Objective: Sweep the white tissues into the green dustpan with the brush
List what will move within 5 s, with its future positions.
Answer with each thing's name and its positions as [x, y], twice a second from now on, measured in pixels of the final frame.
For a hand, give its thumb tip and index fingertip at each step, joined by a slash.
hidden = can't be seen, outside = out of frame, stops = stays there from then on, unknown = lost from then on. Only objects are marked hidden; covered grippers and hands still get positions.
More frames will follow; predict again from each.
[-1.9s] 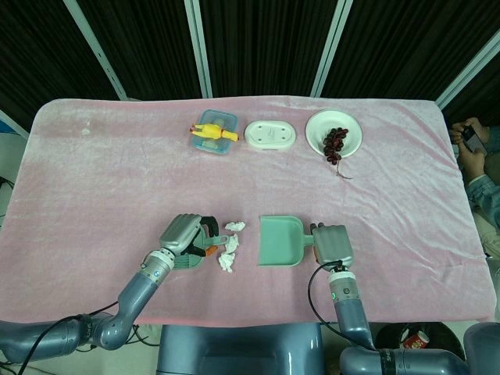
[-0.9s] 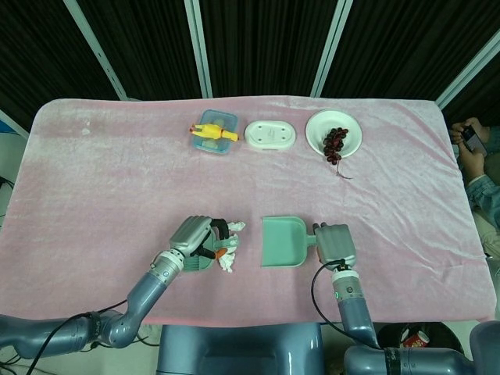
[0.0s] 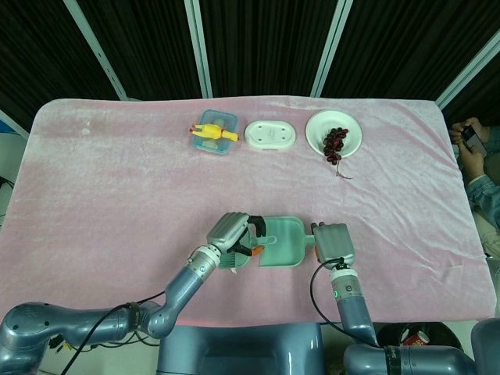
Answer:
green hand brush: [240, 246] [265, 237] [281, 234] [258, 234] [249, 242] [265, 244] [281, 242] [284, 233] [272, 222] [261, 211] [262, 206]
green dustpan: [287, 241] [289, 245] [287, 248] [287, 248] [287, 249] [286, 250] [285, 247] [288, 236] [296, 225] [301, 221] [301, 222]
crumpled white tissue: hidden hidden hidden hidden [261, 237] hidden hidden hidden hidden [287, 208] [287, 209]
crumpled white tissue: [233, 263] [251, 259] [261, 256] [257, 259] [256, 262] hidden hidden hidden hidden [286, 227] [284, 226]
left robot hand: [263, 248]/[262, 236] [286, 237]/[284, 227] [302, 235]/[300, 224] [278, 234]/[277, 223] [268, 242]/[267, 231] [286, 245]/[284, 233] [302, 243]/[300, 232] [305, 233]/[303, 221] [291, 223]/[290, 211] [282, 212]/[280, 200] [283, 208]/[282, 196]
right robot hand: [317, 248]/[314, 229] [318, 251]/[316, 232] [316, 255]/[313, 236] [316, 255]/[313, 236] [316, 256]/[314, 237] [315, 257]/[312, 238] [313, 254]/[312, 236] [316, 244]/[316, 227] [323, 234]/[323, 217] [328, 231]/[328, 213] [328, 231]/[328, 214]

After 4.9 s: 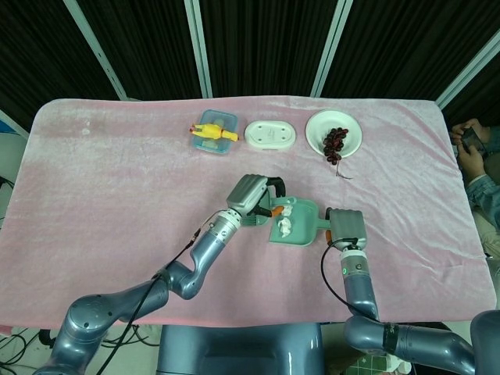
green hand brush: [261, 206] [264, 206] [270, 209] [289, 218] [301, 218] [282, 209] [275, 212] [289, 221] [300, 228] [295, 222] [270, 208]
green dustpan: [301, 222] [302, 221] [302, 221] [300, 223] [298, 225] [298, 225] [299, 225] [299, 226] [299, 228] [299, 230] [300, 235]
crumpled white tissue: [287, 209] [287, 209] [287, 209] hidden hidden [284, 213] hidden hidden hidden [309, 227] [309, 229]
crumpled white tissue: [284, 227] [285, 226] [285, 226] hidden [280, 227] [280, 227] [280, 227] hidden hidden [298, 239] [298, 242]
left robot hand: [283, 208]/[281, 196] [286, 208]/[285, 197] [291, 212]/[291, 201] [310, 222]/[310, 211] [324, 223]/[323, 211] [305, 212]/[305, 201] [298, 216]/[298, 205] [312, 226]/[312, 215] [325, 233]/[325, 221] [319, 227]/[319, 215] [293, 212]/[293, 200]
right robot hand: [328, 231]/[328, 214] [330, 231]/[330, 214] [330, 230]/[330, 213] [328, 232]/[328, 215] [327, 234]/[327, 216] [327, 234]/[327, 216] [327, 234]/[327, 216] [327, 234]/[327, 217] [328, 236]/[328, 219] [328, 239]/[328, 222] [330, 243]/[330, 227]

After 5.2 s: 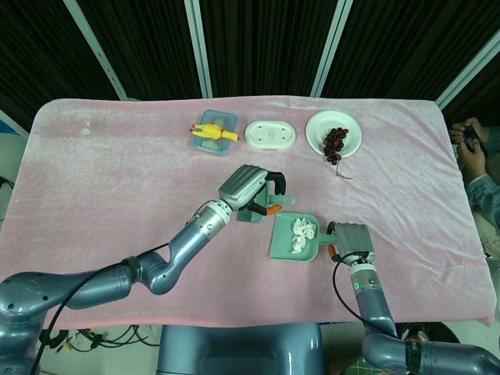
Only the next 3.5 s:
green hand brush: [258, 202] [221, 214] [198, 219] [180, 227] [167, 241] [173, 252] stops
green dustpan: [301, 237] [302, 238] [306, 243] stops
crumpled white tissue: [298, 245] [300, 245] [305, 252] [312, 256] stops
left robot hand: [280, 206]/[281, 195] [245, 220]/[246, 208] [222, 224]/[223, 212] [204, 233]/[205, 221] [189, 247]/[193, 229] [183, 252]/[197, 207] [140, 261]/[149, 210] [95, 280]/[97, 223]
right robot hand: [330, 245]/[330, 229] [332, 247]/[332, 230] [336, 253]/[335, 227] [340, 262]/[338, 217] [350, 262]/[349, 216] [356, 263]/[356, 216] [385, 273]/[384, 222] [416, 287]/[418, 231]
human hand on the left: [463, 129]/[452, 138] [463, 129]/[452, 138] [463, 129]/[452, 138] [463, 129]/[452, 138] [463, 129]/[452, 138] [463, 130]/[453, 139] [458, 135]/[454, 143] [454, 138]/[455, 146]
human hand on the right: [462, 142]/[458, 152] [461, 143]/[458, 153] [461, 144]/[458, 154] [461, 144]/[458, 154] [461, 144]/[458, 154] [461, 144]/[458, 154] [459, 150]/[457, 158] [458, 156]/[457, 162]

